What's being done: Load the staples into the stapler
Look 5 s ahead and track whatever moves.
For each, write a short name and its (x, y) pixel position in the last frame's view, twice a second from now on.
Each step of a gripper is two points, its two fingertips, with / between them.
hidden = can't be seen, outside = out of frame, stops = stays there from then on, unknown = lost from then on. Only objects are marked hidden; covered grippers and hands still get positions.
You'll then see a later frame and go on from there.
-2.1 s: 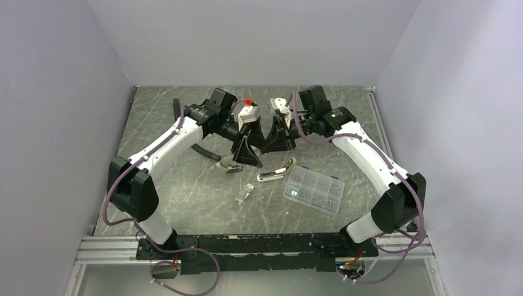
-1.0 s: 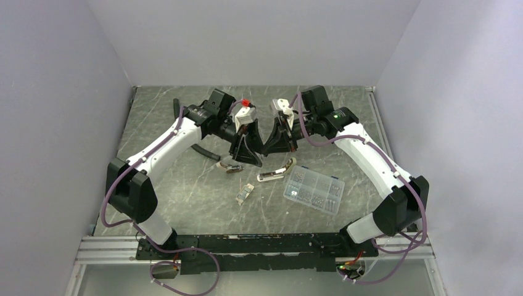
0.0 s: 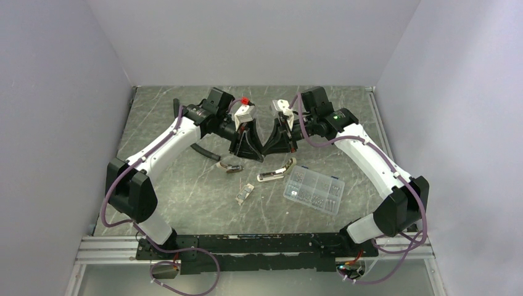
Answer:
robot's left gripper: (266, 155)/(264, 160) (265, 155)/(263, 160) (264, 156)/(263, 159) (265, 155)/(262, 159) (264, 155)/(263, 158) (263, 156)/(262, 158) (261, 158)/(261, 159) (256, 157)/(256, 159) (261, 167)/(261, 169) (262, 172)/(263, 174) (261, 175)/(261, 177)
robot's right gripper: (262, 152)/(262, 151) (262, 152)/(262, 151) (262, 152)/(262, 151) (262, 152)/(261, 151) (261, 152)/(261, 151) (263, 154)/(262, 146) (265, 158)/(263, 146) (287, 151)/(288, 140) (305, 147)/(309, 137) (306, 149)/(310, 140) (306, 151)/(310, 141)

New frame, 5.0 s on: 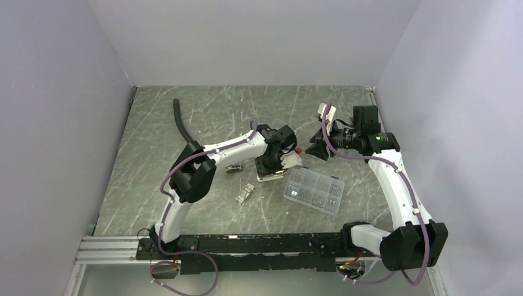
robot's left gripper: (261, 175)/(261, 177) (262, 175)/(262, 177) (262, 176)/(262, 178) (264, 160)/(265, 162) (271, 142)/(272, 145) stops
robot's right gripper: (306, 151)/(310, 141) (306, 151)/(310, 141) (307, 151)/(311, 141) (305, 139)/(310, 133) (280, 135)/(284, 132) (275, 134)/(278, 134) (272, 137)/(275, 136) (271, 138)/(273, 138) stops

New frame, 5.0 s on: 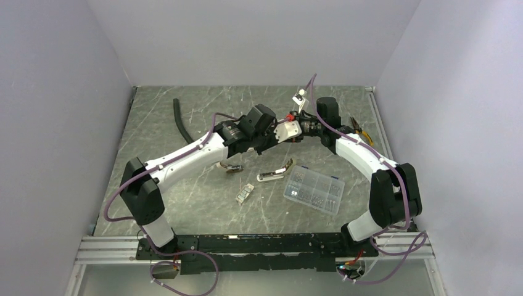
small staple strip: hidden hidden (270, 162) (264, 168) (261, 171) stops
robot's left gripper: (269, 141)/(270, 143) (270, 138)/(273, 149) (246, 111)/(252, 120) stops
robot's right gripper: (270, 138)/(271, 138) (274, 141)/(275, 141) (272, 159)/(273, 159) (265, 167)/(267, 167) stops

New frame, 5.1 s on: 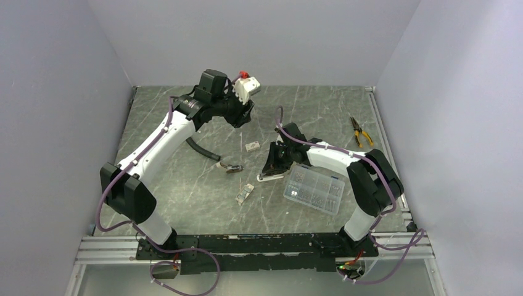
robot's left gripper: (244, 110)/(251, 120) (244, 111)/(251, 120) (243, 111)/(250, 120) (242, 112)/(249, 121) (241, 111)/(248, 120) (240, 110)/(247, 120) (236, 108)/(244, 117) (230, 103)/(240, 112) stops

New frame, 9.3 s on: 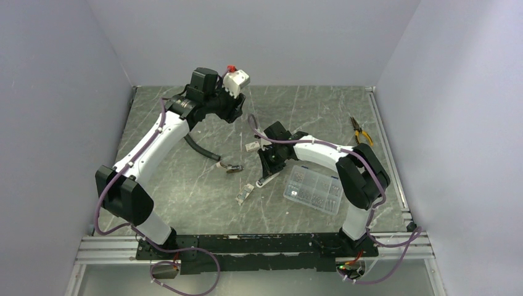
robot's left gripper: (233, 104)/(242, 113) (224, 100)/(237, 110) (208, 98)/(228, 109) (212, 131)/(225, 145) (225, 149)/(233, 165) (247, 181)/(243, 194) (250, 185)/(246, 192) (249, 189)/(246, 193) (248, 193)/(245, 196) stops
robot's right gripper: (264, 177)/(264, 177) (263, 175)/(265, 174) (262, 160)/(266, 156) (269, 143)/(278, 135) (272, 139)/(280, 131) (290, 145)/(298, 137) (290, 146)/(298, 139) (290, 148)/(297, 141) stops

